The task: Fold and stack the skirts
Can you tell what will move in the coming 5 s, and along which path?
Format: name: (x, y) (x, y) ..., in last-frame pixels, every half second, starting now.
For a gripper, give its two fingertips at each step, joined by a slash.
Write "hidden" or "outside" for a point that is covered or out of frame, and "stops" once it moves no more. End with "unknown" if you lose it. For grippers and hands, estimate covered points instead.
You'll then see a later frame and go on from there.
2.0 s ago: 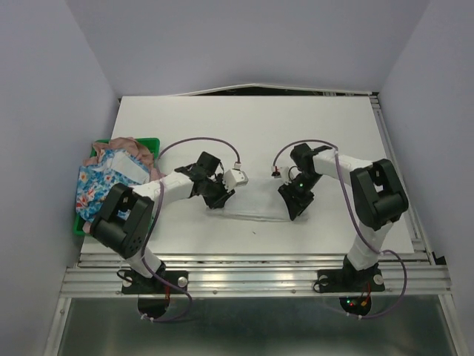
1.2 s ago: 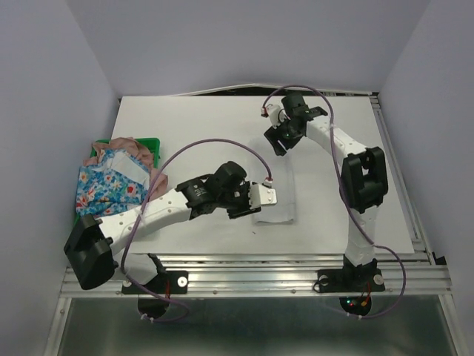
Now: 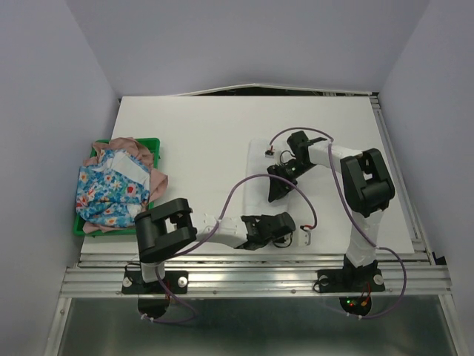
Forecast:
white skirt: (267, 183) (266, 184) (268, 189) (262, 195) (262, 198) (263, 200) (263, 202) (262, 210) (261, 215) stops
robot's left gripper: (272, 220)/(272, 227) (269, 223)/(269, 223) (270, 227)/(270, 227) (274, 221)/(274, 221) (273, 211)/(273, 211) (274, 221)/(274, 221) (271, 215)/(271, 215) (263, 189)/(263, 189) (266, 194)/(266, 194) (262, 190)/(262, 195) (257, 161)/(262, 187)
robot's right gripper: (270, 201)/(276, 198) (269, 201)/(276, 197) (255, 170)/(263, 166) (250, 194)/(256, 195) (248, 205)/(255, 203) (238, 168)/(245, 161) (247, 184)/(248, 183) (249, 196)/(250, 195) (249, 196)/(250, 195) (248, 196)/(250, 195) (240, 167)/(248, 161)

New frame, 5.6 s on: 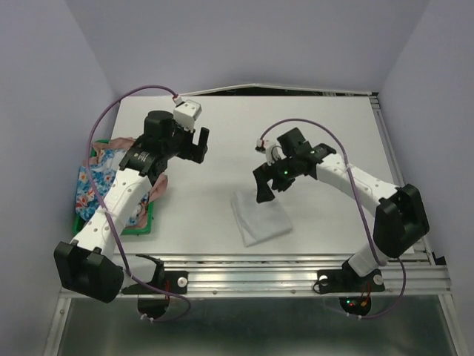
white skirt: (261, 216) (263, 209) (264, 202) (314, 162) (343, 146) (354, 146) stops
blue floral skirt: (112, 188) (112, 188) (112, 188) (112, 188) (112, 188) (112, 188) (112, 188) (114, 189) (126, 148) (154, 109) (220, 178)
robot's left gripper: (185, 139)/(208, 148) (184, 147)/(207, 154) (184, 145)/(207, 153) (188, 148)/(209, 156) (191, 144)/(211, 153) (179, 140)/(200, 146) (115, 147)/(141, 153) (102, 175)/(122, 181) (102, 159)/(102, 159) (148, 110)/(148, 110) (229, 179)/(229, 179)
robot's right gripper: (258, 199)/(272, 188) (255, 220)/(271, 207) (258, 205)/(275, 193) (306, 167)/(324, 159) (345, 153)/(364, 148) (348, 154)/(367, 147) (344, 133)/(365, 124) (301, 140)/(320, 130) (302, 141)/(321, 133) (300, 138)/(318, 130) (300, 174)/(316, 168)

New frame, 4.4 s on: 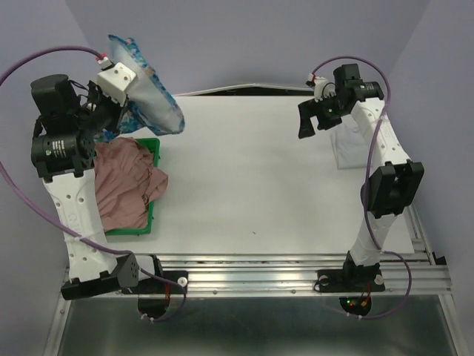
blue floral skirt: (141, 95) (207, 164) (237, 186) (242, 176) (242, 174) stops
robot's left gripper: (128, 104)/(128, 104) (219, 171)/(219, 171) (242, 164)/(242, 164) (219, 149)/(226, 155) (230, 180)/(236, 193) (231, 206)/(232, 210) (227, 223)/(227, 223) (233, 186)/(235, 191) (240, 177)/(244, 181) (242, 179)/(246, 183) (247, 176)/(252, 182)
robot's right gripper: (300, 136)/(318, 129) (301, 167)/(318, 160) (296, 180)/(310, 176) (283, 172)/(295, 172) (275, 183)/(278, 183) (264, 119)/(264, 119) (248, 128)/(262, 127) (277, 143)/(291, 144) (271, 169)/(280, 172) (270, 171)/(271, 172) (270, 175)/(270, 175)

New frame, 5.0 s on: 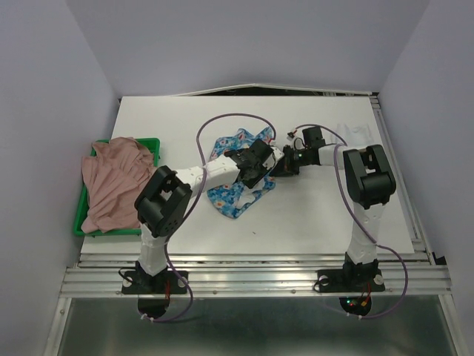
blue floral skirt: (241, 171) (241, 173) (243, 171) (249, 158) (248, 140) (240, 165) (238, 170) stops
robot's left gripper: (246, 177)/(252, 182) (246, 175)/(251, 181) (243, 171)/(243, 171) (209, 132)/(209, 132) (198, 113)/(198, 113) (205, 159)/(205, 159) (216, 169)/(216, 169) (217, 167)/(217, 167) (217, 166)/(217, 166) (217, 166)/(217, 166) (214, 163)/(214, 163)
robot's right gripper: (270, 175)/(270, 175) (271, 176)/(271, 176) (276, 172)/(276, 172) (299, 149)/(299, 149) (309, 111)/(309, 111) (299, 164)/(299, 164) (289, 177)/(303, 176) (285, 187)/(294, 190) (284, 177)/(290, 180) (281, 180)/(287, 185) (284, 186)/(284, 186)

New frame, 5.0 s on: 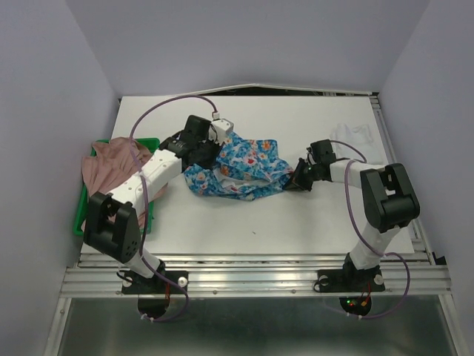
blue floral skirt: (238, 169) (233, 167) (233, 168) (233, 168) (233, 168) (233, 169) (233, 169) (233, 170) (235, 168) (238, 156) (240, 135)
robot's left gripper: (215, 163)/(215, 163) (233, 182)/(236, 190) (229, 178)/(232, 186) (232, 177)/(232, 186) (245, 172)/(240, 182) (242, 186)/(235, 194) (241, 178)/(233, 186) (243, 186)/(235, 192) (237, 198)/(236, 199) (231, 117)/(231, 117) (198, 105)/(198, 105)
robot's right gripper: (284, 187)/(284, 187) (285, 182)/(285, 182) (285, 182)/(285, 182) (286, 184)/(286, 184) (286, 185)/(286, 185) (287, 186)/(287, 186) (287, 186)/(287, 186) (287, 187)/(287, 187) (288, 187)/(288, 187) (311, 165)/(311, 165) (329, 99)/(329, 99)

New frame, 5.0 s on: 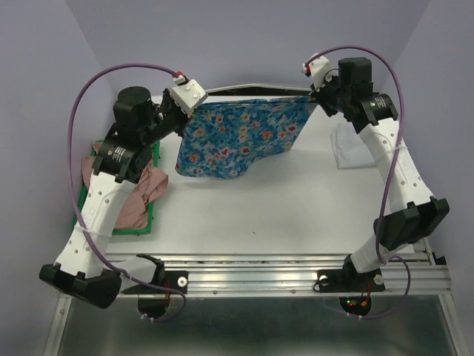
blue floral skirt: (240, 135) (259, 125) (256, 63) (248, 112) (241, 162) (246, 166) (253, 173) (252, 176) (253, 182) (256, 192) (253, 202)
robot's left gripper: (198, 105)/(198, 105) (207, 84)/(208, 84) (201, 65)/(201, 66) (204, 171)/(204, 171) (210, 187)/(212, 205) (214, 172)/(219, 179) (212, 182)/(215, 185) (219, 146)/(224, 149) (211, 158)/(216, 162) (213, 166)/(218, 169) (217, 174)/(221, 178)
robot's right gripper: (329, 99)/(329, 99) (323, 68)/(323, 68) (329, 38)/(329, 38) (308, 169)/(308, 169) (308, 183)/(318, 162) (283, 161)/(290, 152) (288, 185)/(292, 181) (254, 198)/(258, 193) (277, 181)/(281, 177) (275, 213)/(280, 209) (267, 189)/(276, 179)

